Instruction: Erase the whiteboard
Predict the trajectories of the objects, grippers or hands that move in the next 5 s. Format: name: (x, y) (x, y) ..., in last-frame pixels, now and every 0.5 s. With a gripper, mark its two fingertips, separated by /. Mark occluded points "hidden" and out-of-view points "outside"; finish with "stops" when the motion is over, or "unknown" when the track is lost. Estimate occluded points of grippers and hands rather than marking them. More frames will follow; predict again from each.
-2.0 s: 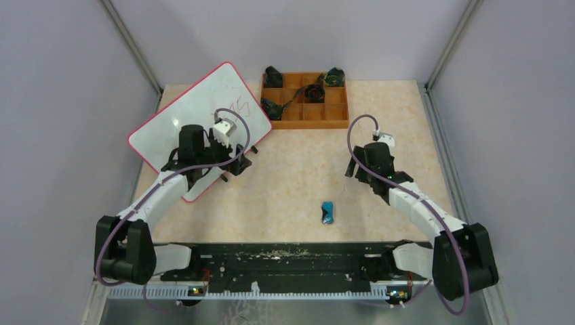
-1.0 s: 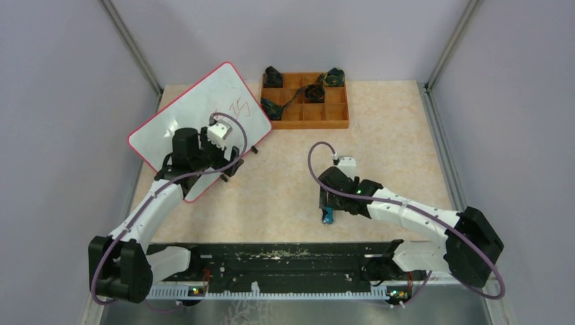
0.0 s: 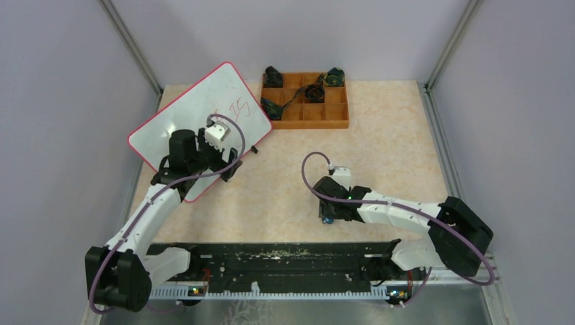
blue eraser: (327, 213) (329, 212) (322, 200) (321, 194) (321, 191) (318, 190) (313, 184) stops
robot's left gripper: (223, 148)/(242, 161) (221, 148)/(241, 161) (199, 124)/(224, 135) (140, 118)/(167, 123) (108, 134)/(130, 135) (110, 142)/(128, 144) (114, 141)/(130, 146) (125, 147)/(136, 150) (126, 146)/(135, 148) (129, 145)/(136, 146) (146, 145)/(148, 144)
robot's right gripper: (324, 210)/(336, 211) (329, 211)/(329, 211) (322, 193)/(323, 193) (320, 191)/(321, 191) (322, 188)/(323, 188) (319, 187)/(320, 187) (316, 185)/(317, 184) (313, 177)/(314, 177) (313, 178)/(314, 178) stops

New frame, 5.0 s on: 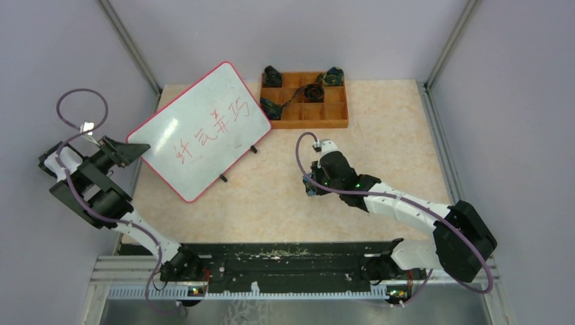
blue eraser: (309, 185) (308, 185) (306, 180) (305, 173) (303, 145) (275, 115) (251, 99) (253, 107) (245, 101) (233, 102) (240, 98)
robot's right gripper: (311, 182)/(312, 182) (310, 182)/(311, 182) (308, 178)/(309, 177) (306, 171)/(307, 171) (302, 139)/(303, 139) (274, 115)/(275, 114) (252, 106)/(253, 106) (256, 109)/(257, 109) (247, 100)/(248, 100) (226, 109)/(227, 108) (246, 94)/(247, 93)

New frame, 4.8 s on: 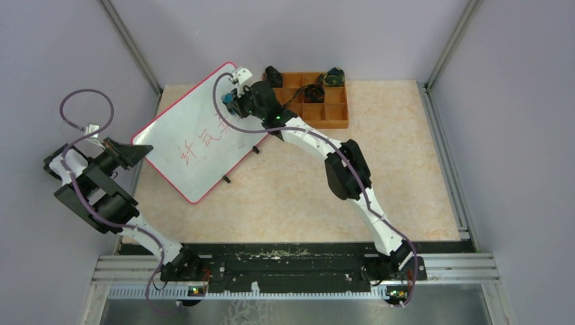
blue eraser: (230, 102) (251, 92) (240, 99) (228, 107) (243, 106) (246, 107) (234, 115) (252, 115) (234, 115) (203, 138) (184, 166)
robot's right gripper: (231, 103)/(231, 103) (254, 91)/(255, 91) (245, 98)/(246, 97) (225, 109)/(226, 109) (245, 106)/(246, 106) (249, 106)/(249, 106) (228, 119)/(229, 119) (253, 115)/(254, 115) (248, 109)/(249, 108) (208, 128)/(208, 127) (179, 183)/(179, 182)

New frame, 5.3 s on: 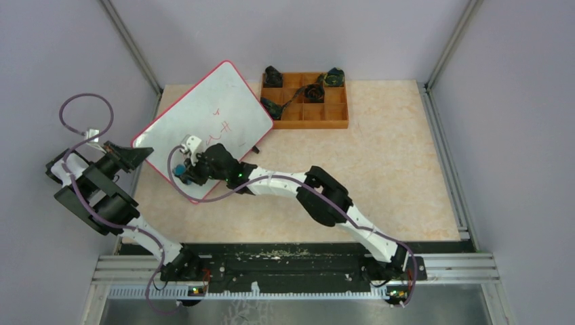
blue eraser: (181, 174) (209, 127) (228, 100) (210, 118) (177, 153) (208, 138) (244, 116) (208, 141) (223, 136) (250, 118) (222, 141)
robot's right gripper: (184, 173)/(184, 172) (209, 126)/(209, 126) (234, 97)/(235, 97) (211, 113)/(212, 112) (176, 157)/(177, 156) (205, 134)/(206, 134) (253, 114)/(254, 113) (200, 146)/(201, 145) (206, 145)/(206, 145) (263, 114)/(264, 114) (218, 143)/(219, 142)

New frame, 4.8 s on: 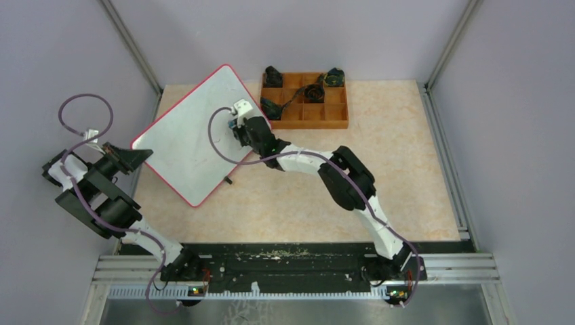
blue eraser: (234, 128) (197, 168) (250, 122) (230, 131) (182, 177) (216, 150) (237, 133) (200, 161) (204, 156) (261, 125) (328, 145)
robot's right gripper: (235, 129)/(236, 129) (198, 168)/(198, 167) (247, 123)/(248, 123) (232, 130)/(233, 130) (182, 175)/(183, 174) (205, 165)/(205, 165) (237, 133)/(238, 132) (188, 171)/(189, 170) (198, 163)/(199, 162) (267, 128)/(268, 127) (336, 126)/(337, 126)

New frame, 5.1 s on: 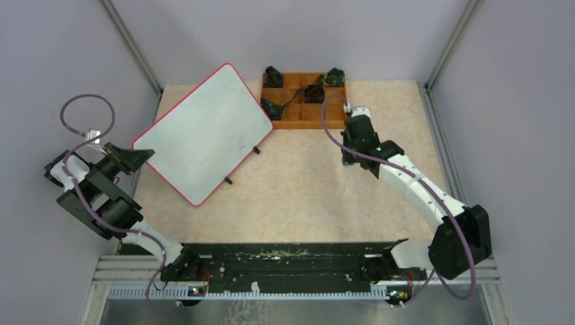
blue eraser: (348, 156) (357, 187) (353, 195) (354, 191) (361, 186) stops
robot's left gripper: (152, 150)/(152, 150) (152, 151)/(152, 151) (152, 151)/(153, 151) (153, 153)/(154, 153) (152, 154)/(153, 154) (153, 158)/(156, 158) (141, 145)/(149, 147) (106, 114)/(129, 120) (183, 93)/(201, 100) (247, 150)/(260, 166) (255, 166)/(266, 183)
robot's right gripper: (349, 152)/(350, 152) (360, 186)/(361, 186) (348, 193)/(360, 194) (355, 189)/(368, 191) (363, 186)/(375, 190) (361, 186)/(373, 189) (359, 185)/(372, 188) (359, 184)/(371, 187) (360, 179)/(372, 182) (361, 175)/(374, 178) (359, 172)/(372, 175)

